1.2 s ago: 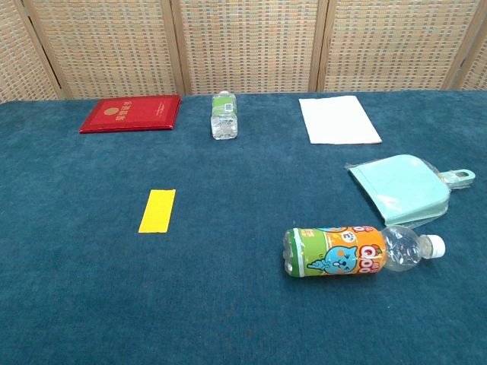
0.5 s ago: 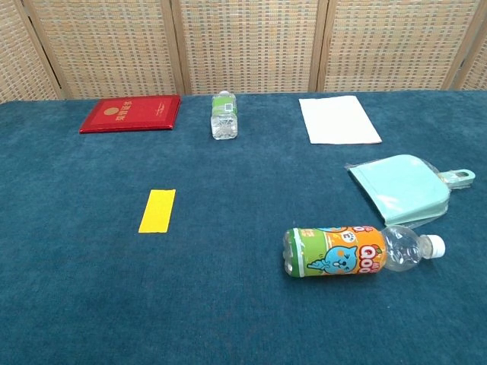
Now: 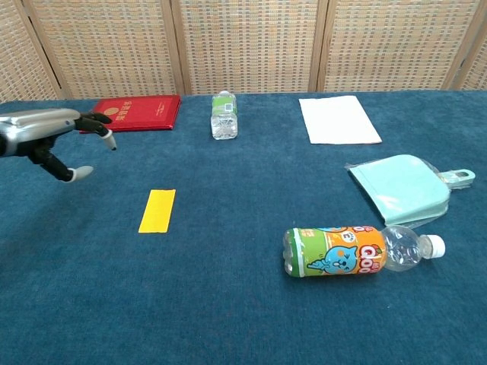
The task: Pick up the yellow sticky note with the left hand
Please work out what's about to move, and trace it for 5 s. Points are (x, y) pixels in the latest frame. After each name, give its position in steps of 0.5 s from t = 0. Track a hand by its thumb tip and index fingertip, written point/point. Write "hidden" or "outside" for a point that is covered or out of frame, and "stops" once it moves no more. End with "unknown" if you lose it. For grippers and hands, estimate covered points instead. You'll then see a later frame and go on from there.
yellow sticky note: (157, 211) (157, 211) (157, 211) (157, 211) (157, 211) (157, 211) (157, 211) (157, 211) (157, 211) (152, 214) (147, 205)
left robot hand: (91, 169)/(114, 148) (146, 185)/(163, 171) (162, 198)/(176, 188) (159, 194)/(172, 183) (152, 183)/(165, 172) (159, 186)/(168, 180) (162, 193)/(170, 187) (164, 196)/(169, 191) (165, 196)/(165, 192) (152, 202)/(152, 199) (134, 193)/(135, 190)

